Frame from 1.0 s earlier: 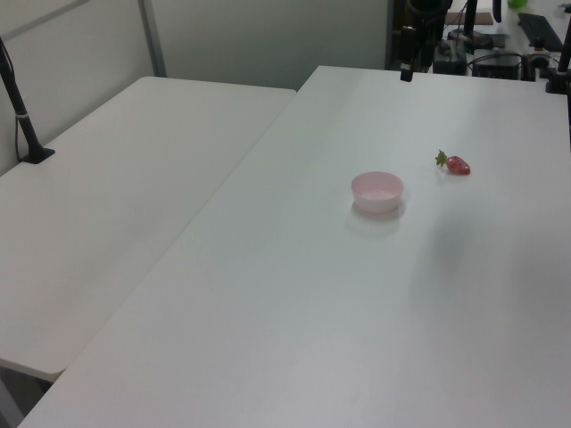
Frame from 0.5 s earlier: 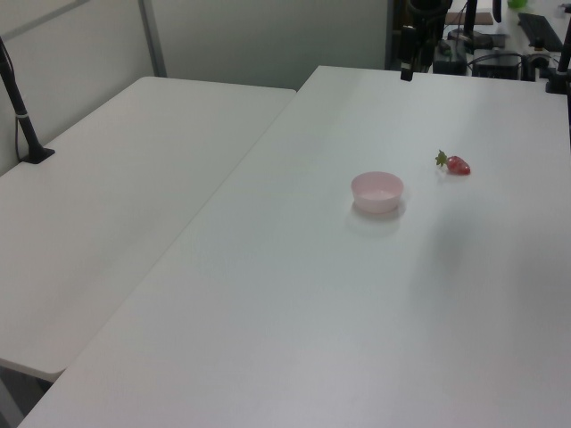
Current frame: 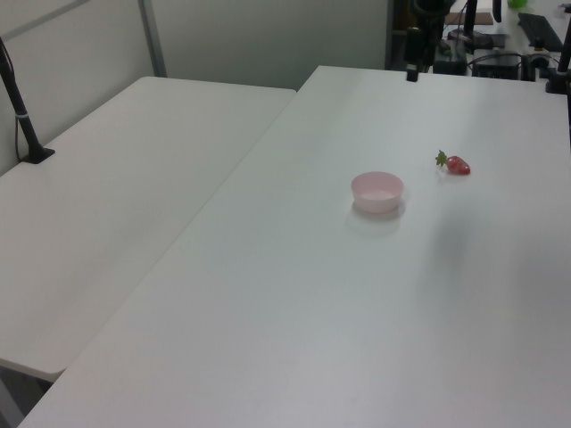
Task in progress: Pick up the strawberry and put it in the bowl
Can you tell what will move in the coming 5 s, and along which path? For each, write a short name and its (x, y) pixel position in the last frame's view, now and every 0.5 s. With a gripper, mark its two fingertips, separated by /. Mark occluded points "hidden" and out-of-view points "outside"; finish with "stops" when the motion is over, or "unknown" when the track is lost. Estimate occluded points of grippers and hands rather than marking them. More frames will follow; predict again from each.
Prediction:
red strawberry: (455, 165) (455, 165) (455, 165) (455, 165) (456, 165) (437, 151) (403, 150) (383, 179) (379, 193) stops
gripper: (429, 66)/(415, 82) (464, 92)/(459, 113) (468, 135)/(457, 155) (464, 157)/(451, 178) (460, 165)/(454, 175) (439, 146)/(432, 154) (404, 150)/(395, 158) (381, 168)/(371, 175) (383, 157)/(358, 170) (428, 75)/(400, 89) (456, 40)/(433, 54)

